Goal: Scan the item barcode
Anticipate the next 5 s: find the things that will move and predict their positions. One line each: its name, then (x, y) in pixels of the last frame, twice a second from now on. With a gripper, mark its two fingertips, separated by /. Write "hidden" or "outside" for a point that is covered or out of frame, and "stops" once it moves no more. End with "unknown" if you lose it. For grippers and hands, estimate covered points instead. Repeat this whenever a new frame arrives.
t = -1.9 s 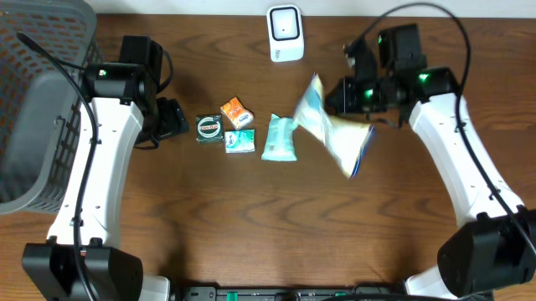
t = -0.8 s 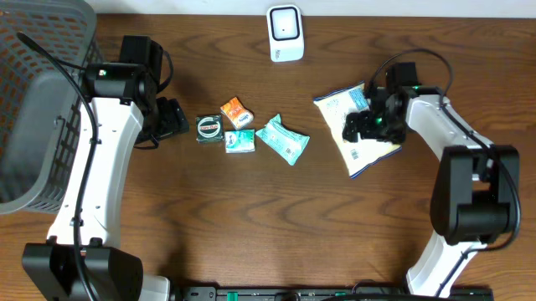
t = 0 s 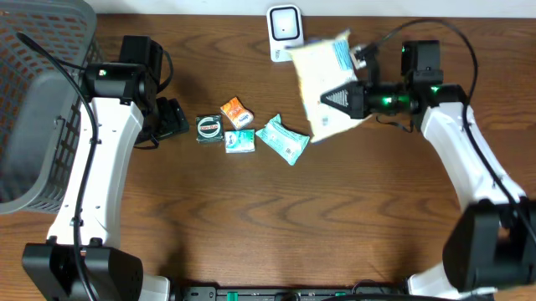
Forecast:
yellow and white snack bag: (328, 86) (285, 80) (295, 82) (366, 90) (387, 113) (368, 128) (359, 135) (360, 140) (363, 151) (363, 151) (355, 140)
robot's right gripper: (321, 96)/(321, 96) (287, 95)/(287, 95) (298, 98)/(298, 98) (390, 102)/(390, 102) (389, 132)/(398, 129) (330, 133)/(361, 121) (376, 113)/(376, 113) (367, 159)/(367, 159) (369, 123)/(372, 123) (364, 140)/(367, 140) (343, 125)/(347, 125)

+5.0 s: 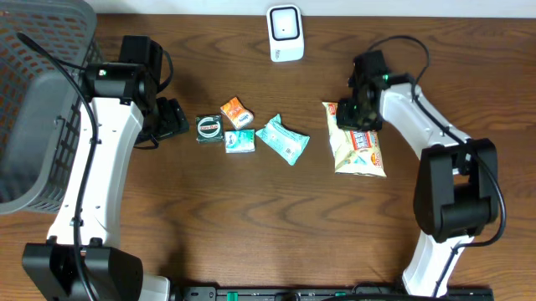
yellow and white snack bag: (355, 140) (354, 140) (349, 142) (348, 143) (348, 142) (348, 143) (347, 144) (330, 109) (310, 67) (289, 24) (295, 20)
robot's right gripper: (343, 125)/(347, 125) (366, 147)/(369, 147) (342, 173)/(345, 173) (339, 134)/(356, 133) (333, 135)/(356, 135) (347, 129)/(379, 128) (339, 145)/(372, 147) (353, 148)/(355, 148) (321, 59)/(322, 59) (295, 10)/(297, 10) (289, 12)/(291, 12)

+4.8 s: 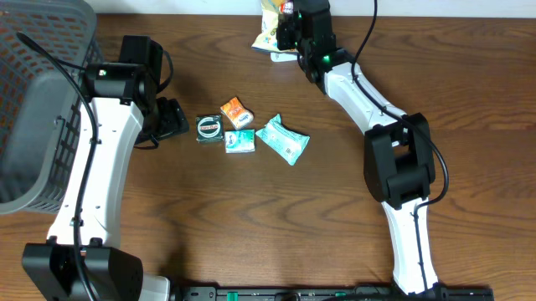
yellow and white snack bag: (279, 18) (326, 24) (382, 43) (440, 63) (459, 69) stops
mint green wipes packet: (283, 140) (283, 140) (283, 140) (283, 140) (283, 140) (283, 140) (285, 141) (294, 116) (299, 83) (293, 82) (314, 92)
robot's right gripper: (284, 15)/(286, 15) (336, 23)/(338, 23) (442, 55)/(470, 56) (426, 65)/(461, 75) (317, 99)/(345, 102) (276, 136)/(303, 125) (282, 140)/(286, 139) (297, 124)/(297, 124) (299, 80)/(299, 80) (296, 81)/(296, 81) (298, 84)/(298, 84)

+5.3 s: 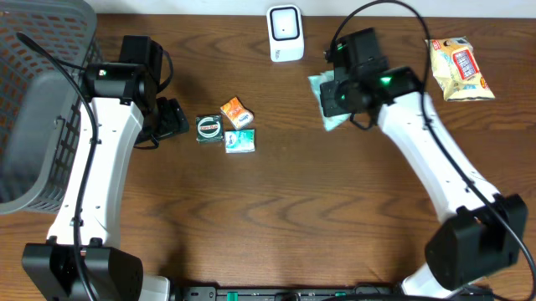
mint green wipes packet: (330, 100) hidden (333, 143) (332, 141) (326, 124) (319, 107) (307, 70) (292, 27) hidden hidden hidden
robot's right gripper: (334, 99)/(334, 99) (355, 132)/(357, 131) (309, 161)/(318, 154) (317, 148)/(339, 137) (328, 149)/(345, 146) (326, 129)/(328, 128) (289, 21)/(291, 20) (285, 31)/(287, 31) (290, 4)/(292, 4) (299, 13)/(301, 13) (416, 41)/(418, 41)

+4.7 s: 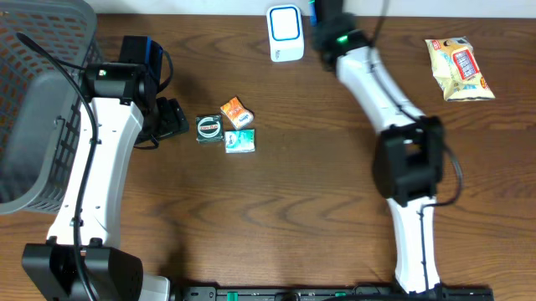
mint green wipes packet: hidden (453, 92) (445, 95) (439, 98) stops
small teal and white tissue pack: (240, 141) (240, 141) (240, 141) (240, 141) (240, 141) (240, 141) (264, 148) (297, 148) (307, 145) (307, 145) (312, 139)
robot's right gripper: (341, 23)/(343, 22) (451, 64)/(468, 65) (432, 67)/(464, 75) (340, 68)/(360, 74) (254, 131)/(266, 129) (241, 147)/(259, 147) (261, 154)/(261, 154) (315, 151)/(330, 145) (304, 150)/(328, 149) (300, 150)/(320, 157) (309, 143)/(322, 150)

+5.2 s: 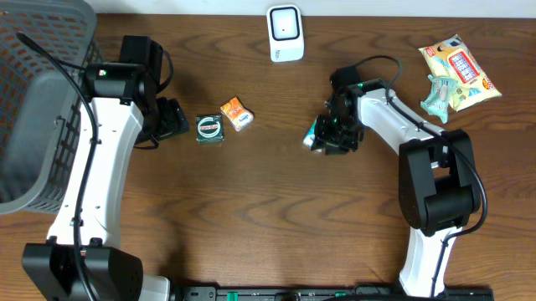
small teal and white tissue pack: (316, 135) (316, 134) (317, 133) (316, 129) (314, 123) (313, 117) (318, 109) (312, 112) (303, 120) (301, 138) hidden
robot's right gripper: (314, 149)/(325, 152) (326, 146)/(343, 150) (319, 123)/(337, 130) (316, 130)/(330, 135) (320, 142)/(320, 142) (315, 122)/(315, 122) (323, 111)/(323, 111) (314, 115)/(314, 115) (309, 119)/(309, 119) (317, 123)/(317, 123) (308, 42)/(308, 42)

